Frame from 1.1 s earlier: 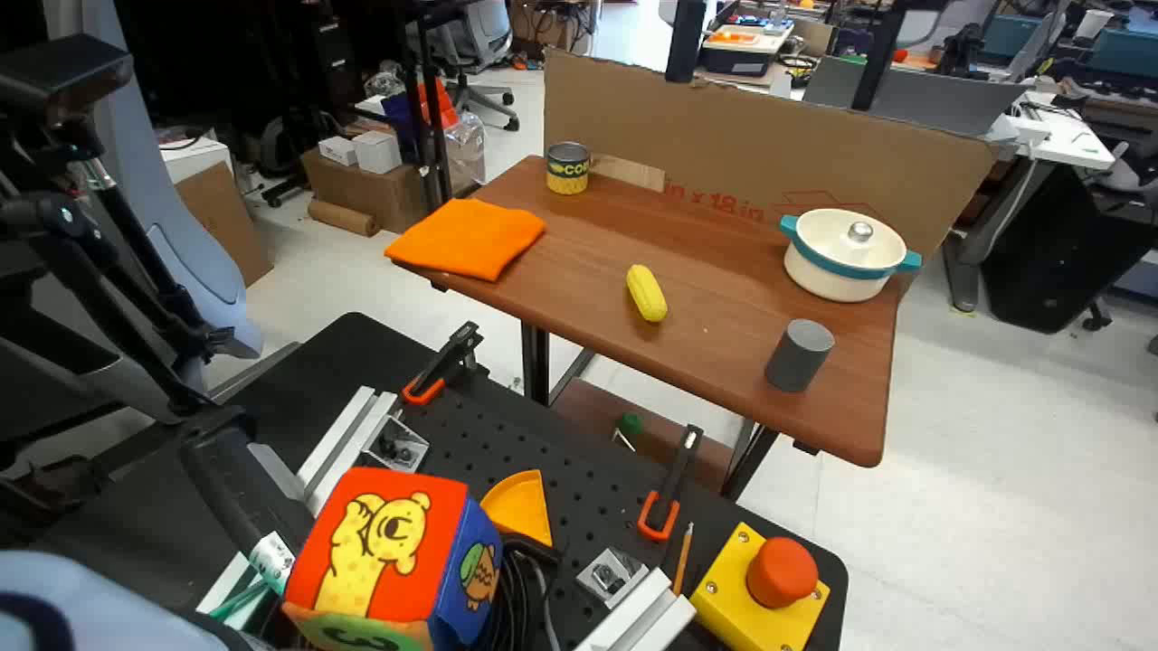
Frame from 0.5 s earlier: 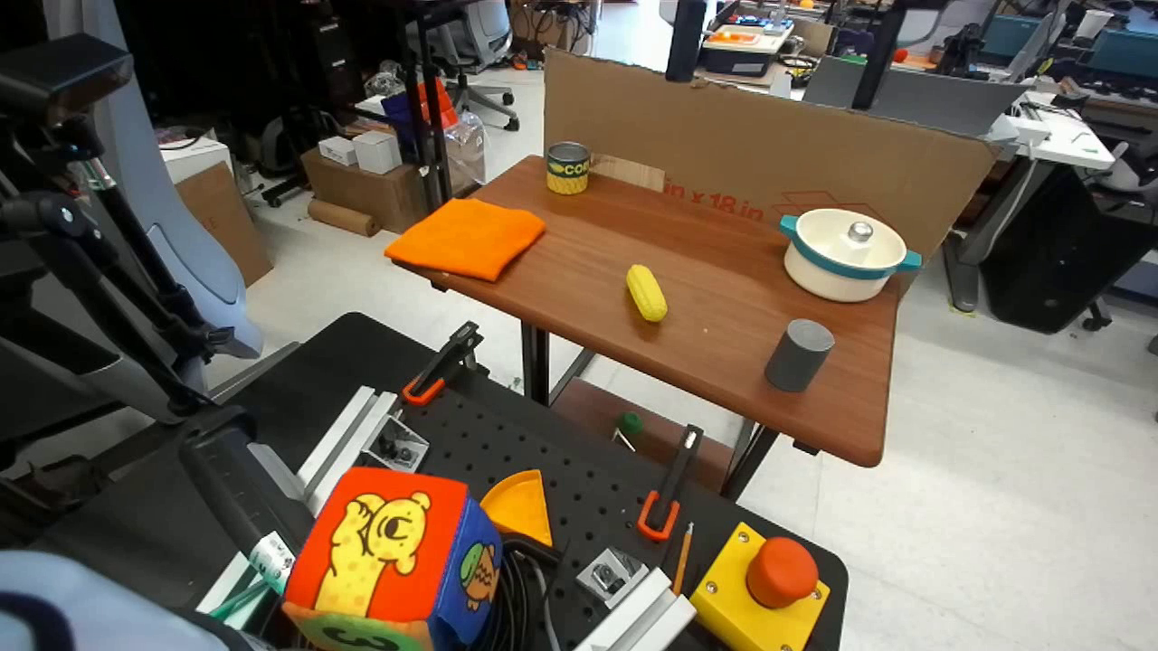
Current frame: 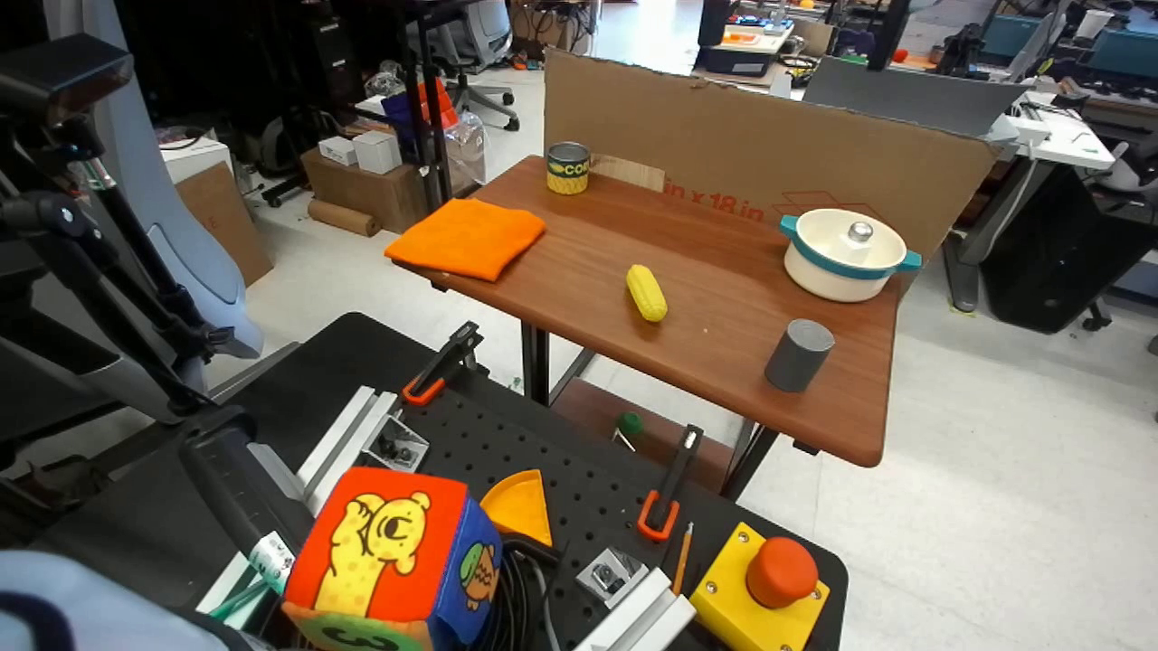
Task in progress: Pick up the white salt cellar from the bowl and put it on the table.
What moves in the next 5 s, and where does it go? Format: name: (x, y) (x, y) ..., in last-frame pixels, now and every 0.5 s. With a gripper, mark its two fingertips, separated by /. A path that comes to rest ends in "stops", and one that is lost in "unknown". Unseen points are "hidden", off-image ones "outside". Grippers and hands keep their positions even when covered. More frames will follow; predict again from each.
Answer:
white salt cellar: (852, 250) (852, 250) (852, 250) (852, 250) (852, 250) (852, 250) (849, 248) (846, 246) (828, 193) (787, 139) (691, 145)
gripper: (878, 69)/(721, 49) (917, 8)/outside (943, 51)/(851, 18) (972, 129)/(887, 93) (956, 197)/(882, 158) (921, 228)/(857, 189) (893, 252)/(832, 215) (861, 260)/(826, 240) (861, 219)/(833, 205) (806, 138)/(773, 126) (699, 141)/(667, 131)

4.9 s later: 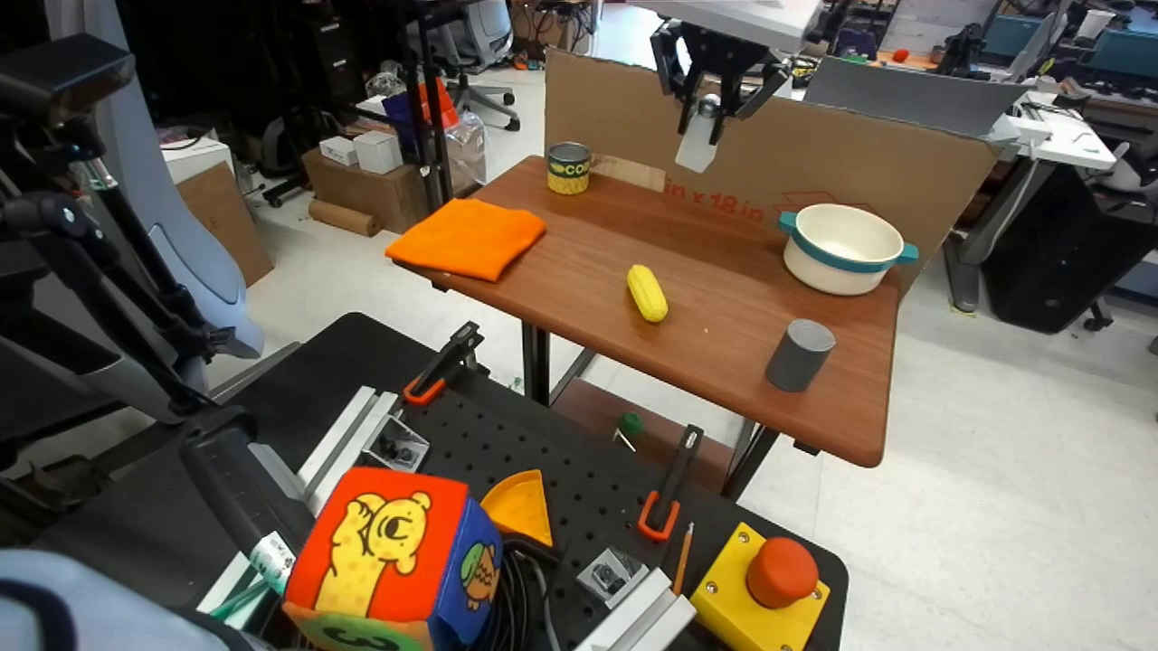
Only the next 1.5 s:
white salt cellar: (698, 139) (671, 162) (668, 203) (666, 199)
gripper: (720, 140)/(687, 129) (686, 164)/(657, 155) (681, 204)/(655, 195) (681, 185)/(638, 173)

